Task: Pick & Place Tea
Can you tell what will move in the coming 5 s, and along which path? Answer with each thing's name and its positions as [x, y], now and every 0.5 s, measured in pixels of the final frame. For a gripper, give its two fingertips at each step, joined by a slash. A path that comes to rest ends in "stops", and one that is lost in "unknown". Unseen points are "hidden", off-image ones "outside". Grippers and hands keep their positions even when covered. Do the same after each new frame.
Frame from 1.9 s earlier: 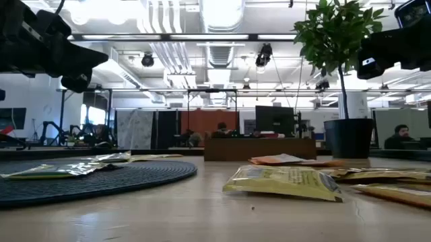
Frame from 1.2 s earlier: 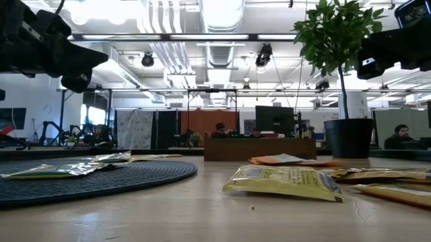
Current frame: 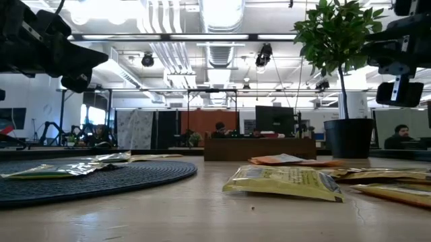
robot's left gripper: [107, 66]/[107, 66] [107, 66]/[107, 66] [107, 66]/[107, 66] [107, 66]/[107, 66] [107, 66]/[107, 66] [107, 66]/[107, 66] [107, 66]/[107, 66] [113, 68]/[113, 68] [114, 40]/[114, 40] [119, 38]/[119, 38] [160, 74]/[163, 64]
robot's right gripper: [362, 40]/[361, 48] [347, 69]/[351, 84] [329, 119]/[340, 133] [317, 130]/[330, 138] [290, 147]/[302, 152] [284, 159]/[294, 162] [282, 155]/[286, 157] [282, 154]/[286, 157] [282, 154]/[286, 156] stops

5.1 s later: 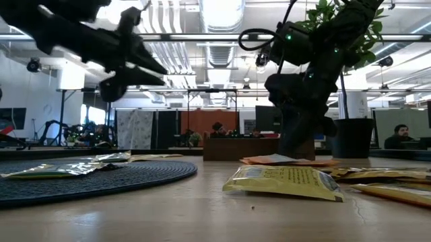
white and orange tea bag: [274, 159] [274, 159] [274, 159] [274, 159] [286, 159] [286, 159] [284, 159] [283, 158] [288, 139] [296, 142] [294, 147]
white and orange tea bag: [268, 161] [268, 161] [268, 161] [268, 161] [276, 161] [276, 161] [276, 161] [275, 160] [277, 140] [280, 142] [274, 149]
robot's left gripper: [168, 85]/[171, 76] [220, 113]/[220, 113] [250, 146]/[250, 146] [254, 150]/[254, 150] [258, 165]/[258, 165] [258, 166]/[258, 166] [258, 167]/[258, 167] [258, 166]/[258, 166] [251, 152]/[251, 152] [263, 128]/[263, 128] [261, 141]/[261, 141]
robot's right gripper: [282, 149]/[287, 152] [291, 145]/[296, 148] [292, 140]/[297, 144] [295, 144]/[300, 147] [299, 150]/[305, 154] [294, 155]/[300, 158] [291, 163]/[297, 167] [285, 157]/[290, 161] [302, 142]/[303, 142] [308, 139]/[308, 139] [306, 149]/[306, 149]

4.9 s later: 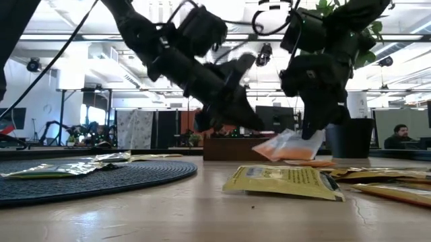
white and orange tea bag: [297, 145] [284, 153] [306, 143] [290, 103] [287, 119] [286, 134] [285, 137] [285, 141] stops
white and orange tea bag: [276, 146] [268, 162] [269, 164] [263, 165] stops
robot's left gripper: [263, 130]/[263, 130] [261, 158]/[261, 158] [257, 172]/[257, 172] [256, 134]/[256, 134] [215, 106]/[215, 106] [188, 93]/[188, 93] [186, 92]/[186, 92] [186, 92]/[186, 92] [191, 91]/[191, 91] [230, 119]/[230, 119] [243, 161]/[243, 161]
robot's right gripper: [306, 142]/[306, 142] [290, 149]/[290, 149] [311, 131]/[311, 131] [293, 97]/[293, 97] [284, 111]/[284, 111] [287, 125]/[287, 125] [286, 130]/[286, 129] [284, 128]/[283, 126] [279, 103]/[279, 105] [285, 110]/[291, 117] [290, 135]/[301, 143]

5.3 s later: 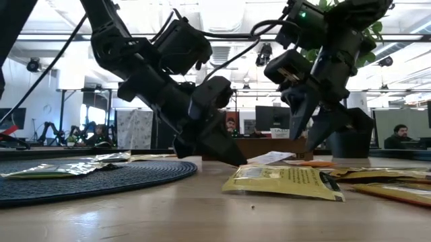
white and orange tea bag: [265, 159] [271, 158] [274, 152] [275, 130] [285, 103] [285, 121] [288, 134] [287, 139] stops
robot's left gripper: [243, 169]/[243, 169] [253, 171]/[253, 171] [251, 173]/[251, 173] [239, 116]/[239, 116] [221, 81]/[221, 81] [214, 86]/[214, 86] [214, 87]/[214, 87] [213, 87]/[213, 87] [233, 88]/[233, 88] [287, 113]/[287, 113] [301, 153]/[301, 153]
robot's right gripper: [293, 142]/[306, 151] [280, 157]/[293, 166] [283, 154]/[288, 158] [292, 107]/[292, 107] [290, 97]/[290, 97] [291, 117]/[291, 117] [290, 126]/[290, 126] [288, 122]/[287, 122] [296, 96]/[297, 100] [320, 124]/[326, 128] [332, 148]/[340, 152]

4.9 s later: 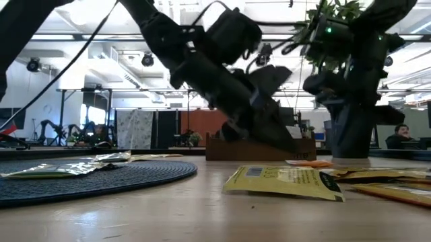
orange-backed tea bag: [310, 163] [310, 163] [310, 163] [308, 161] [305, 142] [297, 108] [288, 113] [287, 135] [282, 146] [277, 165] [277, 165]
robot's left gripper: [298, 149]/[298, 149] [302, 166]/[302, 166] [300, 170]/[300, 170] [299, 171]/[299, 171] [280, 140]/[280, 140] [253, 71]/[253, 71] [242, 92]/[242, 92] [219, 92]/[219, 92] [210, 108]/[210, 108] [209, 107]/[209, 107] [231, 117]/[231, 117]
robot's right gripper: [336, 147]/[344, 150] [325, 160]/[332, 164] [311, 161]/[318, 165] [311, 161]/[311, 161] [308, 135]/[308, 135] [300, 82]/[300, 82] [276, 85]/[276, 85] [288, 114]/[288, 114] [286, 136]/[286, 136] [274, 131]/[274, 132] [301, 160]/[310, 163]

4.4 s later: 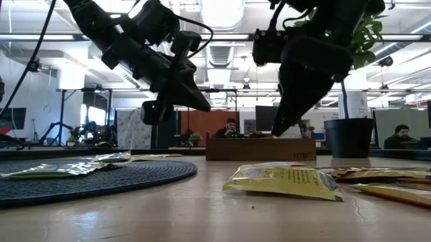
orange-backed tea bag: [277, 165] [277, 165] [277, 165] [277, 162] [279, 161] [282, 162] [285, 164] [291, 163] [293, 159] [289, 141] [281, 107]
green foil tea packet: [55, 171] [57, 171] [59, 171] [66, 170] [70, 169] [73, 169] [76, 169] [83, 168] [88, 168] stops
robot's left gripper: [209, 108]/[209, 108] [225, 112]/[225, 112] [268, 151]/[268, 151] [253, 173]/[253, 173] [251, 171]/[251, 171] [257, 146]/[257, 146] [262, 162]/[262, 162] [264, 168]/[264, 168] [265, 167]/[265, 167] [265, 143]/[265, 143] [250, 54]/[251, 50]
robot's right gripper: [276, 134]/[276, 135] [303, 162]/[312, 165] [292, 153]/[305, 161] [293, 165]/[306, 172] [310, 161]/[316, 166] [302, 134]/[309, 141] [291, 162]/[299, 169] [301, 154]/[309, 163] [289, 160]/[296, 167] [292, 156]/[293, 157] [289, 96]/[289, 96]

